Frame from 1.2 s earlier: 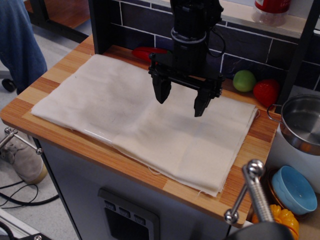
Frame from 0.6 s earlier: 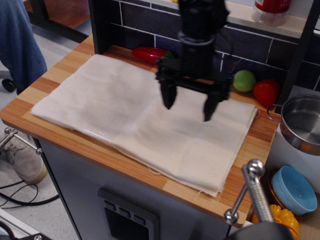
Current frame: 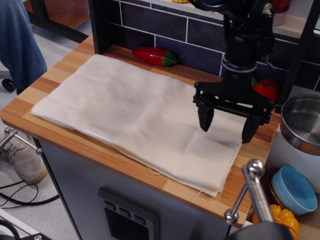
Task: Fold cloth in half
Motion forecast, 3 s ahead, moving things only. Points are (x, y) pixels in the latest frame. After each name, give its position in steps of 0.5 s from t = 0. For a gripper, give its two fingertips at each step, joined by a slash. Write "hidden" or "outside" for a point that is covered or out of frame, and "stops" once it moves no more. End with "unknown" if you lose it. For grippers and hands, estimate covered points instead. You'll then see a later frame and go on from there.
white cloth: (147, 118) (147, 118) (146, 119) (140, 110) (126, 97) (111, 85) (102, 77)
black robot gripper: (206, 131)/(245, 143) (210, 138)/(243, 149) (210, 140)/(229, 145) (194, 103)/(209, 107) (155, 72)/(169, 78) (113, 50)/(127, 57) (87, 36)/(101, 45)

